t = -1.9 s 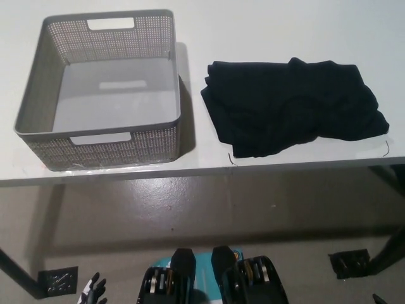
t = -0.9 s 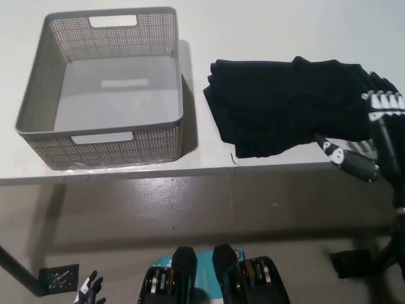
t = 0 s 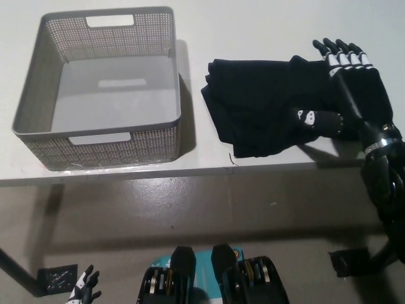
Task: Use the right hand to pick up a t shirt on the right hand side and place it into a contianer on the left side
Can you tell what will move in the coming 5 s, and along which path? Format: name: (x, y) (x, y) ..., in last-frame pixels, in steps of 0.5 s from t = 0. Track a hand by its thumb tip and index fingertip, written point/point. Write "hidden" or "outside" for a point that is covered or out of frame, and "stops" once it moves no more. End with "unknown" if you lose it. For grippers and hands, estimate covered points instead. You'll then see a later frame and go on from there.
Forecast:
left robot hand: (101, 293)/(92, 266) (101, 287)/(94, 261) (103, 283)/(97, 258) (105, 280)/(98, 255) (107, 276)/(100, 252) (108, 273)/(101, 248) (108, 269)/(101, 244) (111, 260)/(103, 235) (114, 254)/(105, 229) (117, 249)/(109, 223) (119, 247)/(109, 221)
right robot hand: (290, 112)/(315, 42) (287, 117)/(304, 48) (297, 118)/(314, 53) (300, 130)/(317, 67) (298, 137)/(317, 76) (293, 138)/(312, 78) (288, 140)/(308, 80) (287, 138)/(309, 80) (286, 136)/(307, 82) (283, 126)/(297, 94) (297, 114)/(304, 96)

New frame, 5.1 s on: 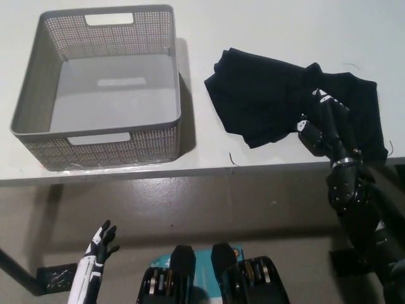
black t-shirt: (297, 103) (297, 87) (311, 51) (284, 34) (202, 33) (108, 46) (95, 83) (95, 92) (91, 92) (95, 91) (93, 94)
left robot hand: (119, 247)/(109, 221) (119, 254)/(110, 228) (123, 266)/(115, 240) (133, 277)/(125, 251) (153, 281)/(145, 254) (176, 283)/(171, 256) (180, 289)/(174, 262) (175, 295)/(169, 269) (165, 295)/(158, 269) (147, 301)/(139, 275) (127, 297)/(121, 271)
right robot hand: (301, 111)/(307, 96) (311, 73)/(320, 62) (332, 23)/(342, 20) (303, 0)/(312, 0) (211, 0)/(222, 0) (108, 0)/(123, 0) (75, 14)/(102, 0) (90, 40)/(127, 0) (184, 62)/(222, 0) (267, 194)/(275, 118) (317, 288)/(327, 255)

